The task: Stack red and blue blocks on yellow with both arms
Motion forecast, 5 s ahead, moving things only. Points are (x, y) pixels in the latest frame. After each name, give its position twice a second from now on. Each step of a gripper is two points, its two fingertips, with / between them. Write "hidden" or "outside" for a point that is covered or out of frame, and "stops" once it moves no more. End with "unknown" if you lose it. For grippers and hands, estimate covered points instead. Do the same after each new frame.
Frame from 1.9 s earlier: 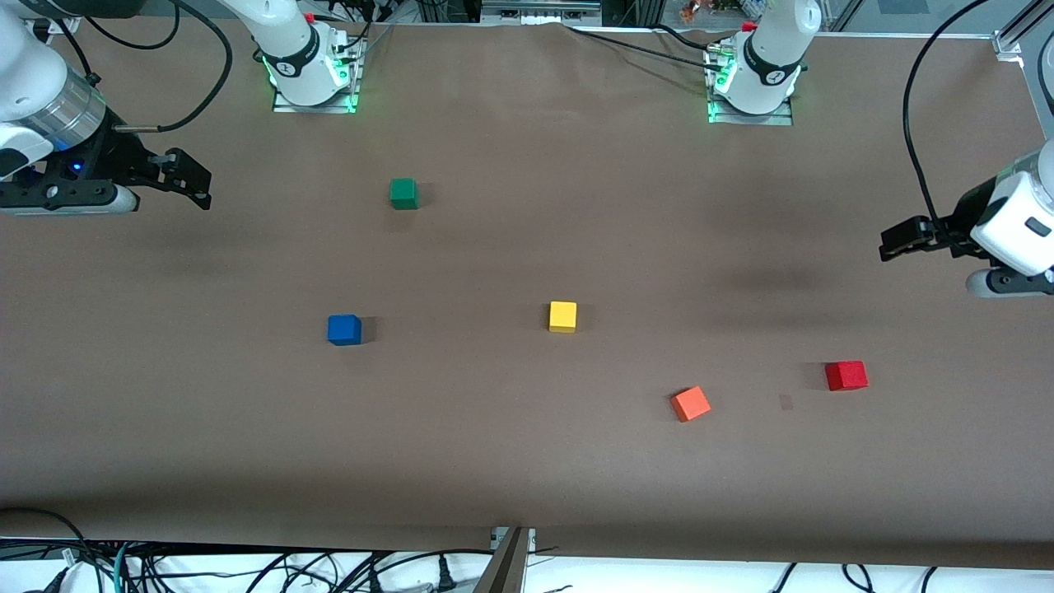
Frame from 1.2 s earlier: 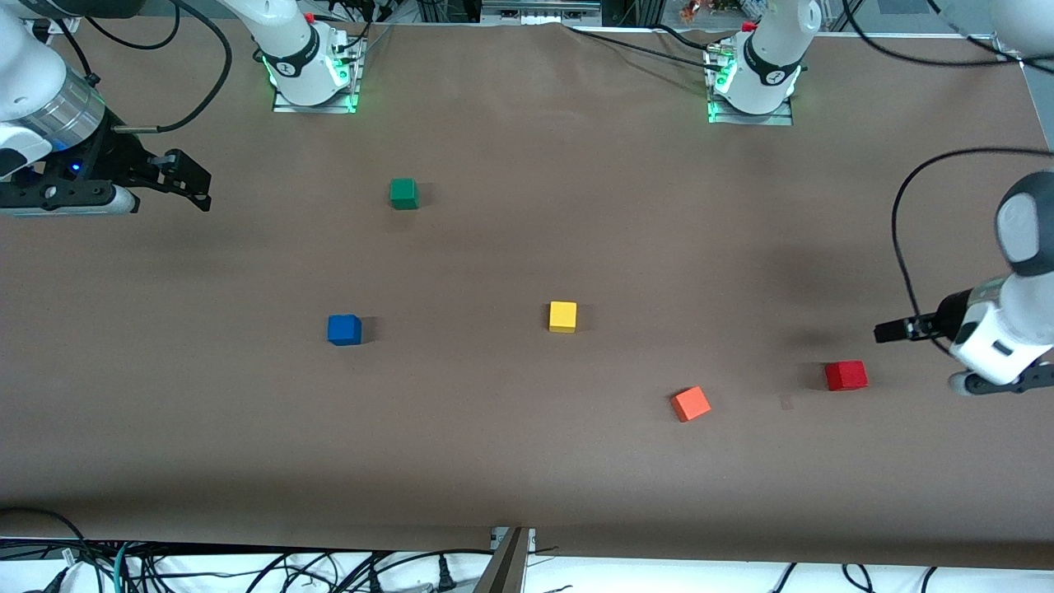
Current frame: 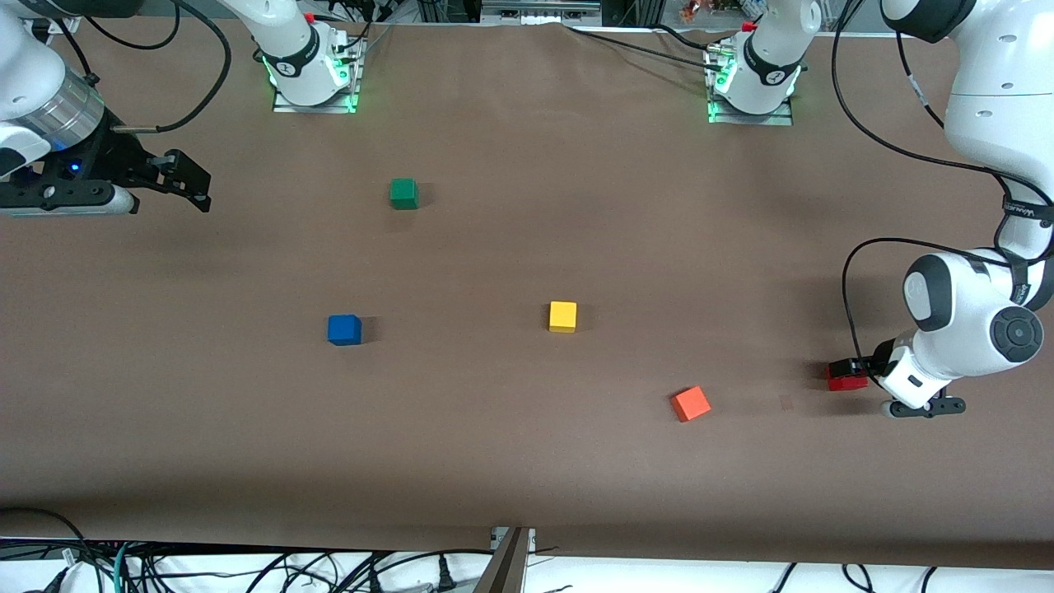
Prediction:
red block: (846, 376) (845, 378) (818, 387) (691, 373) (611, 320) (565, 310) hidden hidden (565, 310) stops
robot's left gripper: (832, 374)/(875, 371) (829, 372)/(857, 370) (814, 387)/(840, 388) (670, 366)/(700, 366) (577, 322)/(605, 324) (550, 301)/(576, 305) (552, 302)/(578, 306) (545, 305)/(583, 311) (621, 351)/(677, 349) (804, 362)/(870, 355) (909, 316)/(980, 307)
robot's right gripper: (138, 207)/(203, 206) (138, 207)/(203, 206) (138, 207)/(203, 206) (138, 207)/(203, 206) (145, 210)/(210, 209) (192, 251)/(249, 249) (248, 306)/(300, 302) (296, 329)/(341, 327) (319, 337)/(360, 335) (326, 337)/(359, 336) (332, 337)/(356, 336)

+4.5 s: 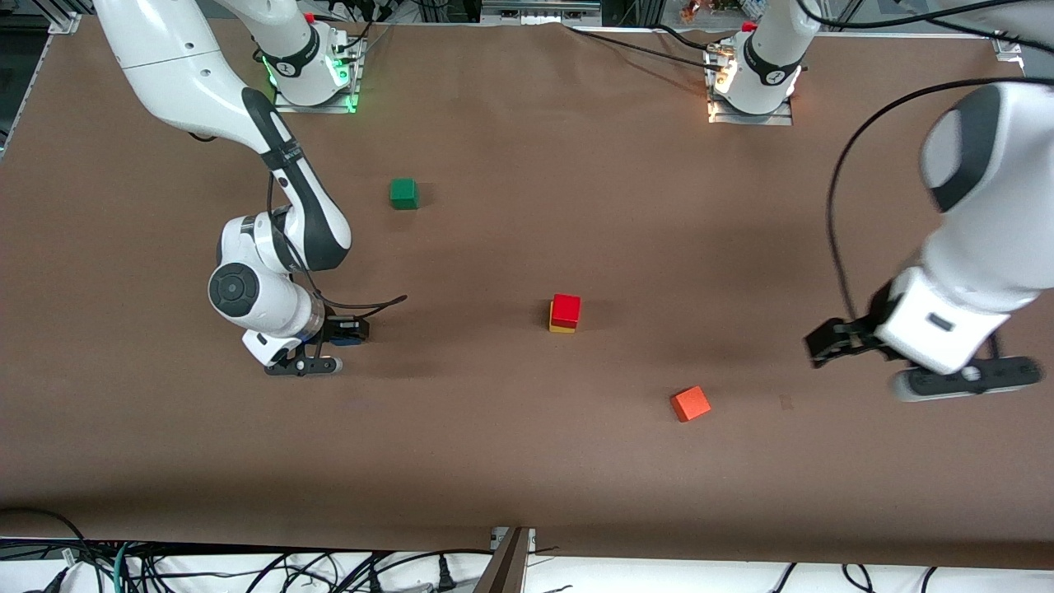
blue block: (344, 329) (346, 330) (390, 322) (458, 310) (525, 304) hidden hidden hidden hidden hidden (565, 300)
robot's left gripper: (815, 360)/(881, 352) (917, 312)/(989, 303) (918, 258)/(987, 252) (911, 258)/(977, 251) stops
robot's right gripper: (326, 337)/(359, 336) (332, 337)/(357, 336) (360, 331)/(388, 332) (477, 294)/(506, 299) (535, 293)/(562, 299) (543, 305)/(570, 309) (547, 305)/(575, 309) (548, 306)/(575, 310) (546, 307)/(579, 311) (539, 307)/(580, 313) (492, 297)/(544, 309)

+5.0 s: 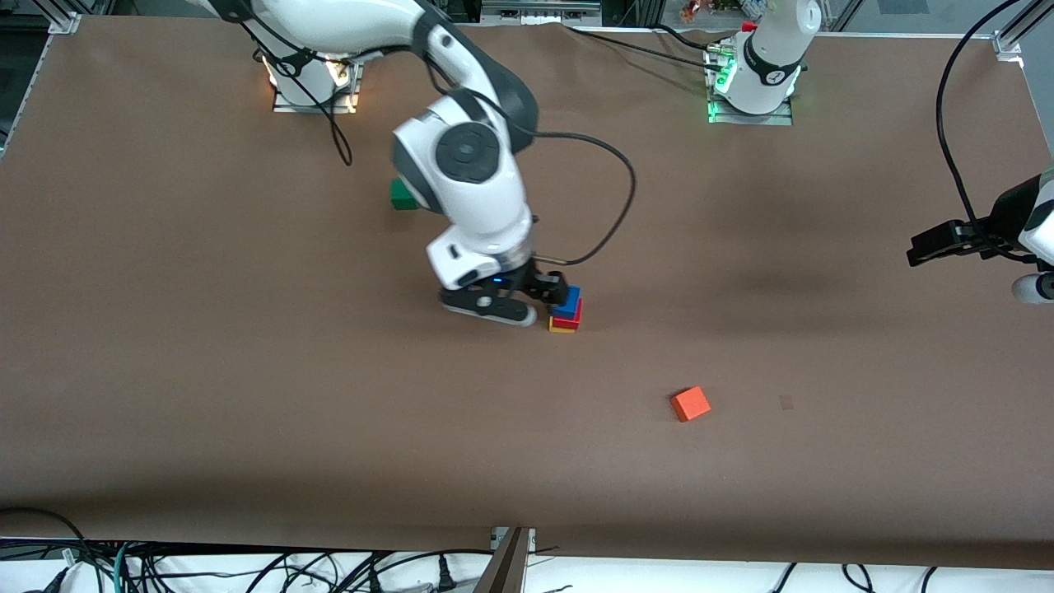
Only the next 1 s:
robot's right gripper: (492, 297)/(544, 309) (328, 272)/(385, 284) (226, 203)/(284, 210)

